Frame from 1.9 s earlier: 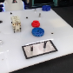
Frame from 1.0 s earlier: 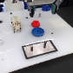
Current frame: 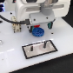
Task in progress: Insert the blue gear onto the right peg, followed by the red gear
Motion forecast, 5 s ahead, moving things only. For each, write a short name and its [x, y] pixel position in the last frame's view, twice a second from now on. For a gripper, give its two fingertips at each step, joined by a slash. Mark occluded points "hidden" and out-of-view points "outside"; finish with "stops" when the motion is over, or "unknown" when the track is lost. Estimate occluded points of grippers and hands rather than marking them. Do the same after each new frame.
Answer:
blue gear: [38, 32] [38, 32] [39, 32] [40, 31] [43, 29] [46, 29] [49, 34] [50, 39] [48, 42] [48, 42] [47, 40]
robot gripper: [31, 32]/[50, 29] [31, 35]/[49, 32] [32, 36]/[48, 33] [34, 35]/[48, 32] [36, 33]/[50, 30] [38, 33]/[54, 30] [41, 38]/[57, 35] [42, 44]/[58, 40] [40, 46]/[57, 42] [40, 46]/[56, 42] [39, 45]/[56, 41]

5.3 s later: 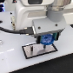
blue gear: [47, 39] [46, 41] [46, 41] [47, 41] [47, 42] [46, 43] [45, 45] [45, 46] stops
robot gripper: [39, 44]/[56, 40] [38, 46]/[55, 42] [38, 46]/[55, 42] [39, 45]/[56, 42] [39, 46]/[55, 43] [38, 47]/[55, 44] [38, 50]/[54, 47] [37, 52]/[55, 48] [37, 46]/[59, 42] [37, 37]/[59, 33] [36, 28]/[56, 25]

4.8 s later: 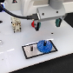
red gear: [36, 24] [36, 24] [36, 24] [36, 24] [36, 24] [37, 23] [38, 22] [40, 18] [42, 18] [44, 21] [46, 26]
robot gripper: [38, 30]/[58, 27] [34, 25]/[52, 22] [30, 24]/[48, 21] [29, 25]/[46, 22] [29, 26]/[44, 23] [31, 25]/[43, 23] [34, 24]/[43, 22] [35, 21]/[45, 19] [37, 21]/[47, 19] [38, 24]/[49, 22] [39, 30]/[51, 27]

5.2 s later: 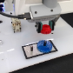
red gear: [46, 29] [48, 38] [48, 41] [48, 40] [47, 40] [47, 40] [47, 39] [47, 38] [47, 38] [47, 40] [47, 39]
robot gripper: [40, 33]/[52, 30] [41, 42]/[54, 39] [41, 45]/[54, 42] [41, 43]/[54, 41] [41, 43]/[54, 41] [41, 44]/[53, 41] [41, 43]/[53, 40] [41, 42]/[53, 39] [41, 42]/[53, 39] [41, 43]/[53, 40] [41, 43]/[53, 40]

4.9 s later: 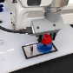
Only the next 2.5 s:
red gear: [47, 39] [47, 40] [46, 41] [46, 43] [45, 44] [45, 44]
robot gripper: [41, 43]/[53, 40] [40, 43]/[53, 40] [40, 45]/[52, 42] [39, 46]/[52, 43] [37, 47]/[54, 44] [35, 45]/[57, 40]

